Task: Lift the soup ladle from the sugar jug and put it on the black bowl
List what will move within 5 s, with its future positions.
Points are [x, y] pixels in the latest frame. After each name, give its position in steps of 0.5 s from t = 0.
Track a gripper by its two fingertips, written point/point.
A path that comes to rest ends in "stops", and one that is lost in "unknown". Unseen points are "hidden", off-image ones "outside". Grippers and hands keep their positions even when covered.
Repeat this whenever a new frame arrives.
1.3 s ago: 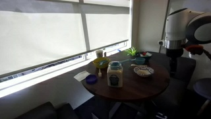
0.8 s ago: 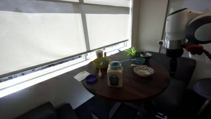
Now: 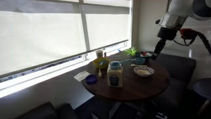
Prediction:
blue soup ladle: [119, 63] [119, 63] [119, 63] [119, 63] [119, 63] [119, 63] [119, 63] [119, 62] [119, 61] [119, 55] [123, 39]
gripper: [155, 56]/[153, 59] [147, 49]/[146, 53] [141, 49]/[141, 56] [142, 51]/[146, 58] [133, 55]/[137, 61] [127, 56]/[129, 62] [128, 62]/[130, 66] [128, 63]/[129, 64] [128, 61]/[128, 62] [128, 55]/[128, 56] [131, 39]/[131, 40]

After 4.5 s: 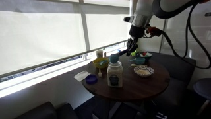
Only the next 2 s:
blue soup ladle: [119, 56] [122, 40] [134, 34] [138, 42] [142, 49]
gripper: [128, 56]/[128, 56] [131, 40]/[131, 41] [142, 36]/[142, 36] [149, 41]/[149, 42] [150, 50]/[149, 50]

